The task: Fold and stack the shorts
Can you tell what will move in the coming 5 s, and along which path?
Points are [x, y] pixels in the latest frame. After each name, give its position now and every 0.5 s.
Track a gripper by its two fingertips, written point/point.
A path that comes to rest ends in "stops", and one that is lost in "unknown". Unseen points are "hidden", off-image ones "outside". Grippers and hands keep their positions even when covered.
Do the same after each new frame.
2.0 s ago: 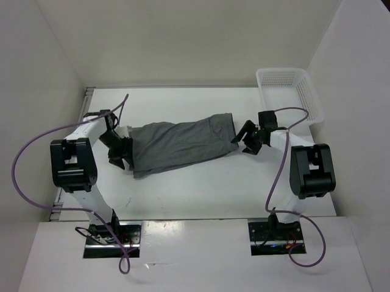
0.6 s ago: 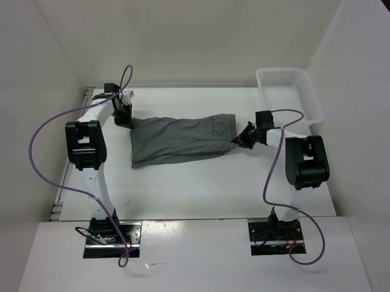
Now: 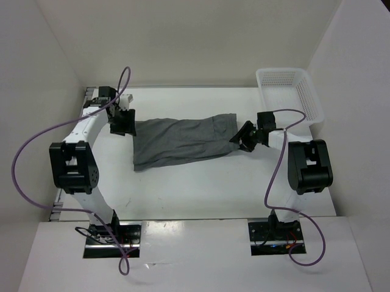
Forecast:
grey shorts: [182, 141] [182, 141] [182, 143] [183, 145] [184, 146] [184, 141] [169, 150] [164, 150] stops
robot's left gripper: [126, 135]/[136, 135] [133, 162]/[143, 163] [139, 165]/[139, 165] [137, 174]/[137, 174] [130, 173]/[138, 173] [141, 152]/[150, 153] [148, 145]/[149, 145] [139, 141]/[146, 141] [120, 124]/[130, 124] [132, 122]/[144, 123] [137, 136]/[144, 136]
robot's right gripper: [231, 141]/[237, 147] [230, 142]/[237, 149] [231, 147]/[232, 148] [231, 147]/[232, 148] [235, 143]/[236, 144] [231, 123]/[233, 123] [158, 139]/[160, 138] [148, 151]/[151, 149] [133, 151]/[143, 143] [167, 141]/[179, 136] [177, 158]/[181, 156]

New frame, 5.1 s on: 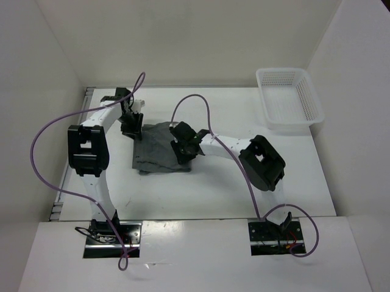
grey shorts: [161, 150] [161, 150] [162, 148] [162, 148] [163, 148] [163, 148] [164, 150] [165, 150] [165, 150] [179, 142] [180, 140]
robot's left gripper: [135, 139]/[141, 139] [127, 134]/[139, 135] [129, 156]/[141, 157] [139, 163]/[140, 163] [132, 169]/[134, 169] [126, 156]/[134, 156] [135, 167]/[143, 167] [136, 167]/[142, 167] [135, 167]/[141, 167] [149, 157]/[154, 157] [147, 149]/[157, 150]
robot's right gripper: [179, 162]/[184, 160] [178, 161]/[184, 159] [176, 157]/[186, 154] [182, 171]/[194, 167] [183, 172]/[196, 168] [188, 154]/[199, 155] [188, 161]/[196, 163] [182, 128]/[192, 131] [185, 136]/[185, 136] [200, 127]/[200, 127] [204, 112]/[216, 116]

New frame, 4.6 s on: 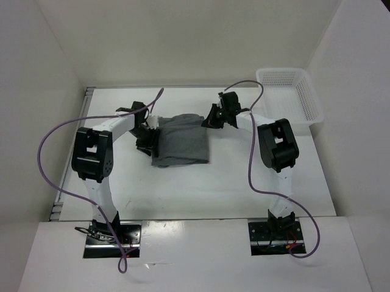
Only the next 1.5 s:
robot's left gripper: [151, 155]/[158, 156] [146, 146]/[156, 148] [116, 105]/[133, 106] [77, 118]/[97, 114]
robot's right gripper: [203, 125]/[203, 125] [205, 109]/[219, 113] [236, 105]/[255, 109] [257, 111]/[277, 116]

